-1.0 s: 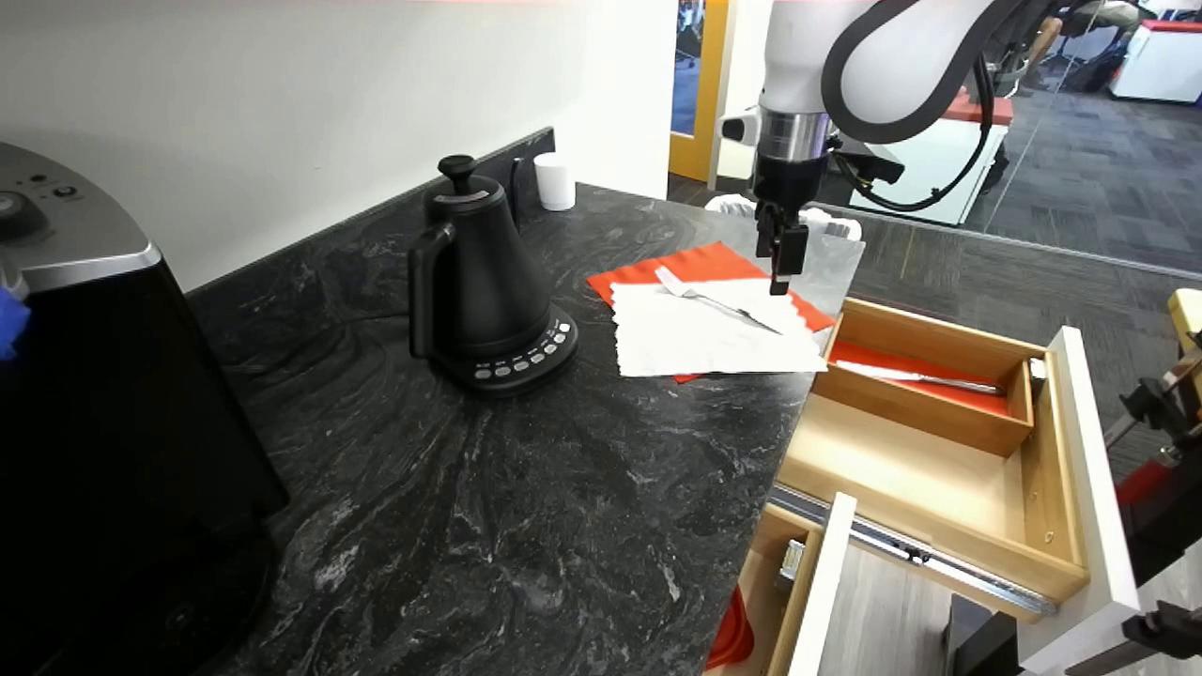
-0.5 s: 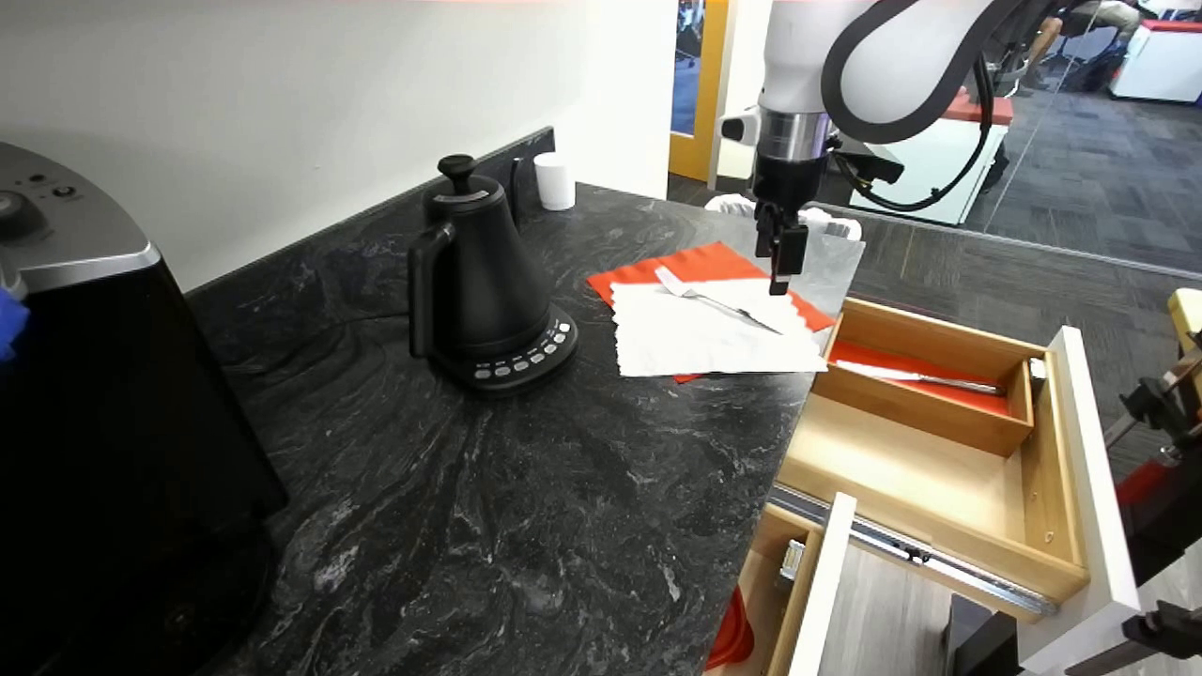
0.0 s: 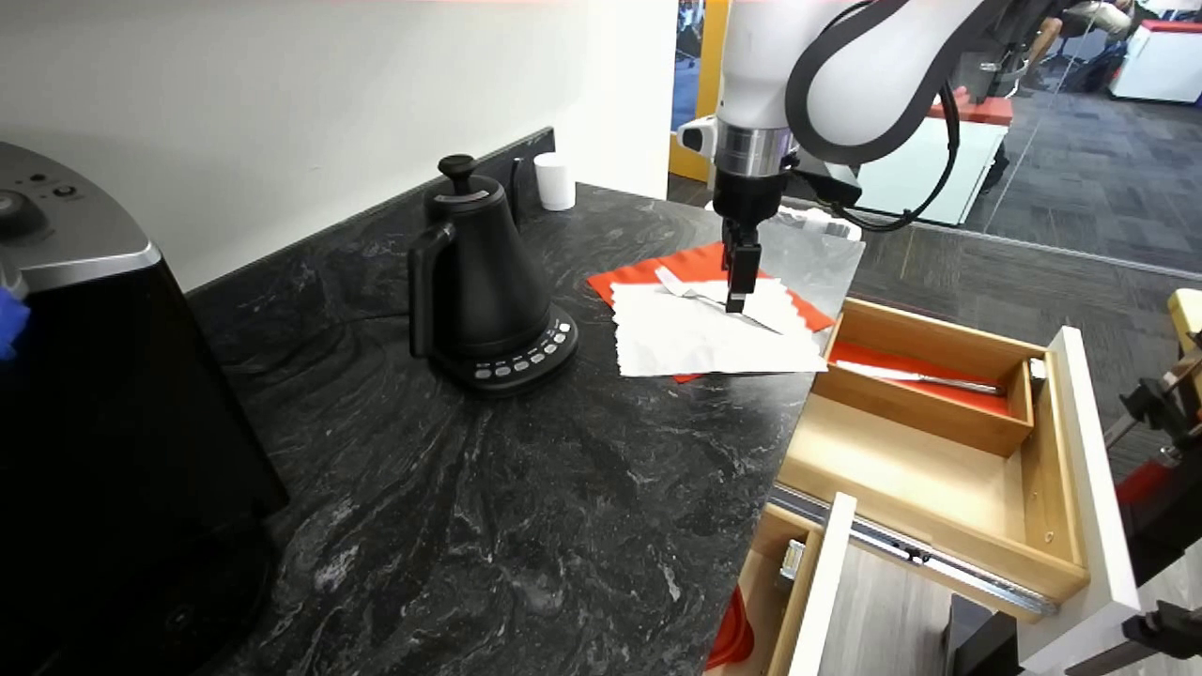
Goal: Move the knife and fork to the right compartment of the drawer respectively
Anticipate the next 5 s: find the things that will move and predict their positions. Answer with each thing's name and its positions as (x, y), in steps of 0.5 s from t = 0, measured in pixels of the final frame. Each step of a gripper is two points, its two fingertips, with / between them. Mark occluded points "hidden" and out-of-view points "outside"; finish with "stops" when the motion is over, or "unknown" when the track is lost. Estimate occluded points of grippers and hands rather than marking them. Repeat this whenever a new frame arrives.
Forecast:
gripper: (728, 271)/(734, 310) (724, 275)/(707, 315) (735, 278)/(707, 313) (735, 290)/(704, 321) (727, 303)/(708, 320) (732, 294)/(704, 320) (731, 283)/(697, 311) (725, 293)/(703, 312) (717, 302)/(712, 306) (714, 300)/(711, 302) (719, 289)/(716, 291)

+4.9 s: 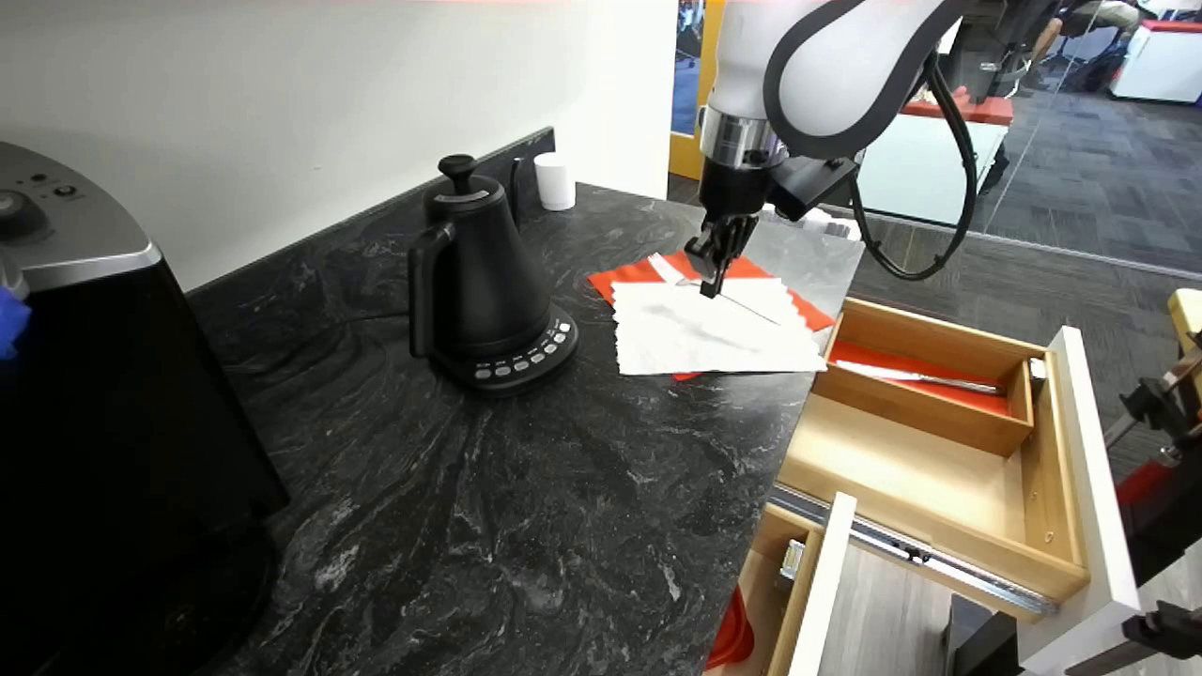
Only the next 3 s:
silver fork: (710, 291) (775, 272) (841, 280) (908, 291) (962, 305) (940, 337) (917, 369)
gripper: (711, 292)/(709, 294) (771, 273)/(769, 275) (886, 264)/(884, 266) (954, 277)/(954, 280) (959, 305)/(960, 307) (943, 316)/(945, 318) (939, 315)/(945, 325)

